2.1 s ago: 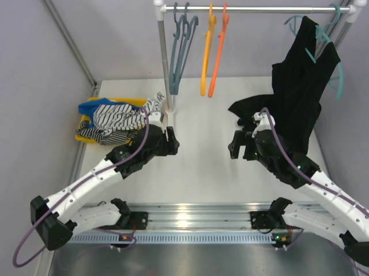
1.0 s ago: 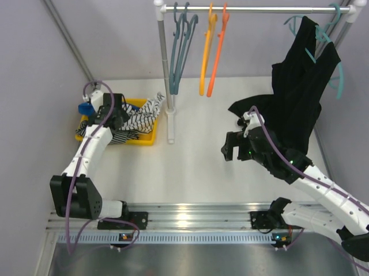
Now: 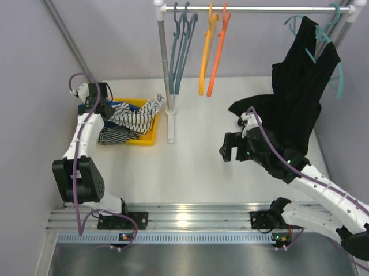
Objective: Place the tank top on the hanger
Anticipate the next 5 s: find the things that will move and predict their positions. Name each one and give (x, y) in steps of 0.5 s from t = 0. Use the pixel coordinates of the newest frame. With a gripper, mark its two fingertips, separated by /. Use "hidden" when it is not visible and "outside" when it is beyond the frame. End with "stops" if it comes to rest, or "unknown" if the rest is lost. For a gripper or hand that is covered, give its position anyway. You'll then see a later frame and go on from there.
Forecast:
white striped tank top: (135, 116) (132, 112) (123, 101) (125, 105) (130, 112) (158, 142) (186, 166) stops
robot's left gripper: (105, 116)/(106, 115) (104, 99)/(105, 98) (97, 71)/(98, 70) (91, 48)/(92, 47) (95, 67)/(96, 66) (164, 127)/(165, 127) (204, 148)/(211, 147) (169, 140)/(181, 135) (119, 143)/(129, 135) (110, 143)/(120, 135) (111, 144)/(122, 136)
robot's right gripper: (220, 150)/(241, 146) (219, 150)/(240, 146) (219, 151)/(240, 147) (220, 150)/(240, 146) (223, 149)/(244, 145) (227, 149)/(248, 145) (230, 150)/(252, 147) (212, 163)/(231, 158) (158, 174)/(173, 165) (144, 178)/(156, 170) (151, 173)/(152, 173)

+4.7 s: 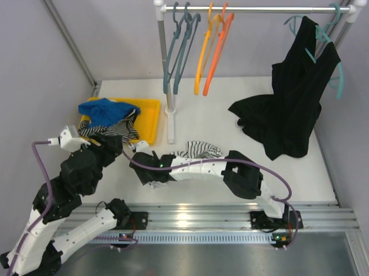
white striped tank top: (183, 163) (185, 165) (188, 166) (192, 168) (193, 168) (194, 167) (193, 147) (193, 127) (205, 163) (204, 170) (205, 171)
robot's left gripper: (110, 143)/(120, 135) (117, 148)/(128, 140) (143, 162)/(154, 157) (162, 179)/(169, 177) (172, 186)/(177, 185) (176, 182)/(177, 181) (180, 148)/(180, 148) (157, 97)/(157, 97) (179, 144)/(179, 144) (186, 161)/(187, 160) (182, 154)/(190, 153)
robot's right gripper: (144, 177)/(153, 171) (164, 171)/(164, 171) (195, 156)/(196, 156) (215, 158)/(215, 158) (215, 160)/(216, 160) (217, 159)/(217, 159) (225, 143)/(225, 143) (248, 93)/(248, 93) (234, 134)/(234, 134) (231, 174)/(232, 174) (225, 161)/(236, 160)

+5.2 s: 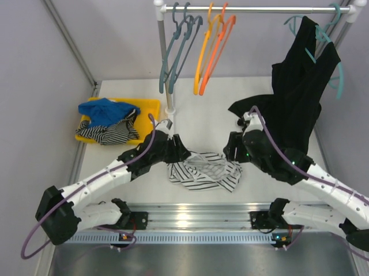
orange hanger: (218, 48) (218, 48) (218, 48) (219, 48) (220, 48) (223, 49) (223, 49) (224, 49) (226, 49) (232, 47) (240, 52)
robot's left gripper: (182, 155)/(190, 154) (180, 157)/(188, 156) (181, 159)/(189, 158) (180, 160)/(188, 159) stops
robot's right gripper: (225, 149)/(238, 147) (228, 58)/(250, 61) (214, 40)/(239, 43) (214, 43)/(236, 44) (216, 44)/(238, 44) (220, 45)/(235, 45) (221, 48)/(233, 47) (221, 50)/(229, 49) (224, 53)/(226, 53) (232, 44)/(234, 44) (237, 53)/(239, 53)

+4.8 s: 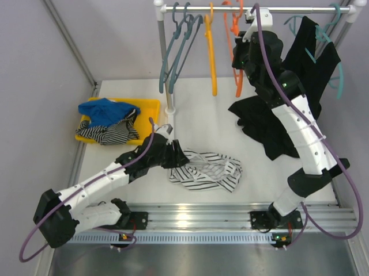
orange hanger: (237, 47) (245, 60) (245, 127) (242, 155) (239, 161) (234, 169) (229, 177) stops
robot's left gripper: (180, 161)/(189, 161) (181, 163)/(189, 162) (184, 167)/(190, 166) (190, 175)/(195, 175) (191, 172)/(191, 172) (173, 170)/(173, 170) (166, 179)/(169, 179) (171, 175)/(173, 175) (171, 176)/(176, 176) (171, 178)/(175, 178) (173, 183)/(176, 183)
robot's right gripper: (236, 49)/(238, 49) (245, 64)/(248, 64) (251, 133)/(253, 132) (247, 160)/(249, 160) (245, 163)/(246, 163) (243, 173)/(244, 172) (237, 185)/(238, 184) stops

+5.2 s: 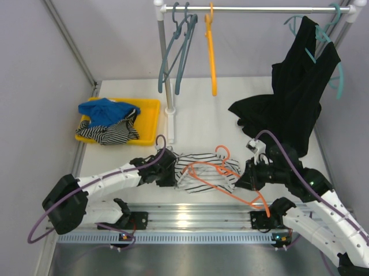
white striped tank top: (206, 172) (206, 172) (204, 172) (200, 173) stops
orange hanger: (228, 179) (228, 179) (225, 179) (218, 178) (208, 176) (198, 174) (193, 173) (191, 174) stops
robot's left gripper: (173, 185)/(176, 185) (176, 185)/(176, 185) (177, 175)/(177, 175) (173, 169)/(173, 169) (177, 164)/(177, 164) (181, 165)/(181, 165) (175, 165)/(181, 166) (178, 156)/(189, 159) (187, 158)/(193, 160) (189, 160)/(189, 160) (186, 159)/(186, 159)
robot's right gripper: (236, 183)/(237, 183) (235, 183)/(236, 183) (234, 184)/(235, 183) (227, 184)/(227, 183) (221, 178)/(221, 177) (207, 179)/(208, 178) (202, 176)/(203, 175) (199, 177)/(200, 176) (198, 177)/(199, 176) (199, 176)/(204, 171) (221, 171)/(228, 170)

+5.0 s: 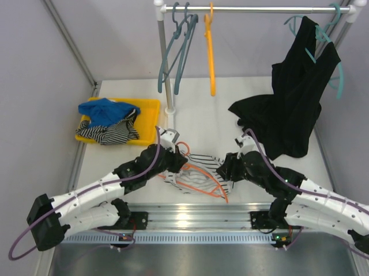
orange hanger: (190, 174) (189, 175) (189, 175) (188, 174) (185, 171) (183, 167) (188, 164) (194, 161) (200, 160) (204, 161) (205, 163)
robot's left gripper: (186, 159)/(186, 159) (185, 160)/(185, 160) (185, 160)/(185, 160) (185, 161)/(186, 161) (181, 157)/(182, 157) (178, 154)/(178, 154) (184, 151)/(185, 151) (193, 146)/(193, 146) (199, 145)/(199, 145) (203, 146)/(203, 146) (204, 146)/(204, 146)
robot's right gripper: (218, 170)/(226, 168) (225, 184)/(229, 183) (220, 190)/(226, 188) (223, 190)/(226, 189) (229, 186)/(229, 186) (229, 184)/(229, 184) (219, 173)/(219, 172) (216, 156)/(216, 156) (216, 148)/(216, 148) (219, 150)/(227, 147) (220, 164)/(227, 158)

